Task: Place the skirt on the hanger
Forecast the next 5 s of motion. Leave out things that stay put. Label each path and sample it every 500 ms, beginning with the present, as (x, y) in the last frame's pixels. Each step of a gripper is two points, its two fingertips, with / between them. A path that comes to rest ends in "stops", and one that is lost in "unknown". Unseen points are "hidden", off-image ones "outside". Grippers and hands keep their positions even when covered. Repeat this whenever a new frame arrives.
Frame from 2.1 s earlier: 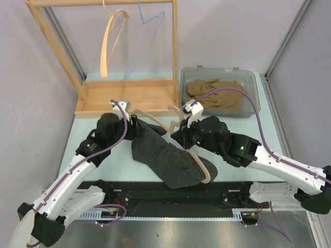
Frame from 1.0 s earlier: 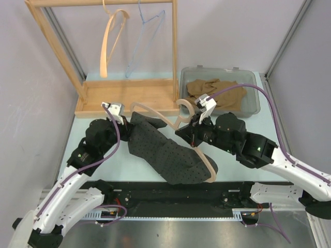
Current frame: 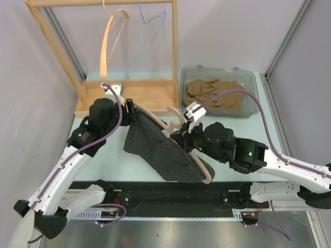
dark grey dotted skirt: (163, 150) (167, 140) (159, 125) (159, 124) (160, 123) (160, 125) (159, 129) (155, 125) (148, 102) (160, 89) (161, 79)
beige wooden hanger: (174, 138) (170, 129) (156, 113) (151, 111) (151, 107) (150, 107) (148, 105) (144, 96) (137, 77) (151, 62) (151, 45)
robot's left gripper: (126, 111)/(138, 112) (127, 118)/(143, 122) (147, 136)/(160, 144) (148, 132)/(163, 140) (146, 130)/(162, 134) (150, 133)/(150, 133) (142, 133)/(142, 133) (139, 128)/(139, 128) (135, 105)/(135, 105) (144, 88)/(144, 88) (146, 72)/(146, 72)
robot's right gripper: (172, 134)/(172, 134) (168, 123)/(168, 123) (155, 104)/(155, 104) (151, 104)/(151, 104) (152, 99)/(152, 99) (150, 99)/(150, 99) (143, 99)/(153, 100) (151, 93)/(170, 95) (183, 94)/(200, 96) (183, 109)/(200, 111) (184, 112)/(201, 114)

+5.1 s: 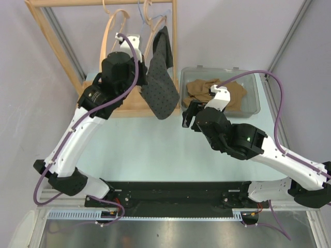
dark grey dotted skirt: (160, 78) (160, 67) (167, 64) stops
beige wooden hanger: (151, 43) (151, 35) (161, 35) (158, 35) stops
brown skirt with white lining: (215, 95) (215, 95) (215, 95) (215, 95) (215, 95) (215, 95) (215, 95) (215, 95) (214, 95) (214, 90) (212, 88)
robot's left gripper: (145, 68)/(145, 68) (148, 55)/(148, 55) (156, 53)/(156, 53) (143, 50)/(163, 52) (124, 87)/(142, 94) (139, 133)/(154, 136) (149, 130)/(163, 132) (153, 128)/(166, 130) (152, 127)/(165, 129) (147, 124)/(161, 126) (132, 122)/(149, 123)
robot's right gripper: (184, 112)/(201, 114) (185, 113)/(202, 115) (186, 114)/(203, 116) (191, 111)/(212, 115) (198, 101)/(216, 105) (214, 94)/(228, 100) (228, 96)/(240, 102) (232, 100)/(242, 105) (236, 99)/(236, 99) (233, 53)/(233, 53) (224, 46)/(224, 46)

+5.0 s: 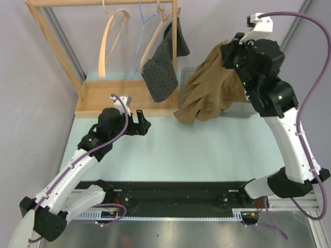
dark grey dotted skirt: (165, 65) (165, 65) (165, 65) (165, 65) (165, 64) (171, 59) (173, 58) (171, 63) stops
beige wooden hanger: (158, 35) (158, 35) (158, 35) (158, 35) (158, 35) (165, 34) (171, 35) stops
brown skirt with white lining: (214, 86) (200, 111) (186, 136) (183, 142) (183, 142) (183, 142) (183, 142) (183, 142) (182, 142) (181, 140) (176, 131)
robot's left gripper: (133, 122)/(150, 123) (122, 123)/(140, 124) (128, 135)/(144, 137) (128, 134)/(145, 135) (147, 131)/(161, 134) (161, 104)/(174, 109) (176, 103)/(187, 110) (173, 127)/(183, 135) (171, 122)/(171, 122) (153, 123)/(153, 123) (135, 120)/(135, 120)
robot's right gripper: (224, 46)/(224, 46) (195, 73)/(195, 73) (166, 128)/(166, 128) (164, 129)/(177, 128) (197, 115)/(209, 117) (204, 130)/(213, 132) (213, 139)/(213, 139) (209, 141)/(209, 141) (208, 142)/(208, 142) (210, 128)/(210, 128) (196, 80)/(196, 80)

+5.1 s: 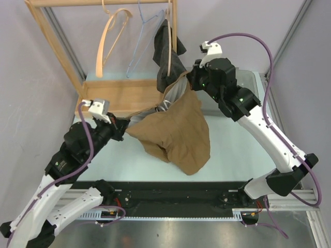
brown skirt with white lining: (175, 128) (170, 140) (169, 144) (169, 144) (169, 144) (168, 143) (168, 142) (169, 140) (174, 139) (176, 139) (174, 143)
robot's left gripper: (130, 119)/(130, 119) (132, 146)/(143, 148) (150, 142)/(162, 146) (156, 144)/(168, 148) (161, 142)/(169, 144) (157, 139)/(157, 139) (151, 136)/(151, 136) (150, 135)/(150, 135) (148, 129)/(148, 129) (151, 131)/(151, 131) (154, 152)/(154, 152)
robot's right gripper: (189, 75)/(189, 75) (175, 125)/(175, 125) (171, 130)/(171, 130) (174, 126)/(174, 126) (174, 126)/(174, 126) (167, 133)/(180, 130) (169, 165)/(184, 159) (177, 165)/(177, 165) (196, 123)/(196, 123) (198, 111)/(198, 111) (196, 129)/(196, 129)

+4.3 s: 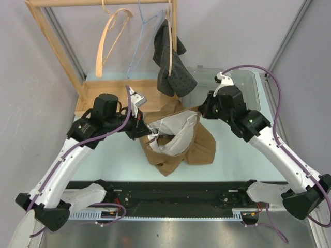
brown skirt with white lining: (177, 138) (175, 142) (173, 146) stops
blue wire hanger: (145, 38) (145, 38) (145, 38) (145, 38) (145, 38) (145, 38) (145, 38) (143, 37) (137, 42) (128, 76) (119, 112)
robot's left gripper: (151, 132)/(151, 132) (153, 148)/(153, 148) (159, 147)/(159, 147) (152, 142)/(156, 143) (130, 116)/(146, 119) (121, 66)/(140, 67) (132, 44)/(146, 44) (141, 46)/(141, 46) (139, 45)/(139, 45) (126, 89)/(126, 89) (120, 124)/(120, 124)
robot's right gripper: (200, 108)/(200, 108) (197, 125)/(197, 125) (193, 132)/(193, 132) (190, 129)/(197, 129) (192, 122)/(205, 121) (188, 124)/(200, 123) (183, 122)/(195, 122) (183, 120)/(195, 120) (183, 120)/(196, 120) (176, 109)/(190, 107) (126, 107)/(142, 102)

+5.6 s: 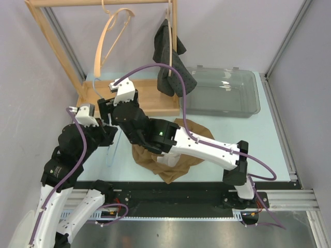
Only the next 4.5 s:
blue wire hanger: (114, 121) (114, 123) (120, 122) (142, 121) (179, 135) (208, 156) (215, 165) (214, 167) (214, 169) (210, 173)
robot's left gripper: (117, 128)/(117, 128) (120, 130)/(120, 130) (125, 130)/(125, 130) (112, 126)/(127, 127) (133, 125)/(144, 129) (164, 136)/(170, 139) (166, 142)/(174, 144) (163, 147)/(171, 149) (166, 148)/(166, 148) (163, 144)/(163, 144)
robot's right gripper: (102, 107)/(122, 101) (106, 107)/(123, 103) (113, 108)/(113, 108) (132, 104)/(132, 104) (174, 118)/(174, 118) (202, 144)/(202, 144) (206, 153)/(206, 153) (204, 155)/(204, 155) (204, 155)/(204, 155) (200, 162)/(200, 162)

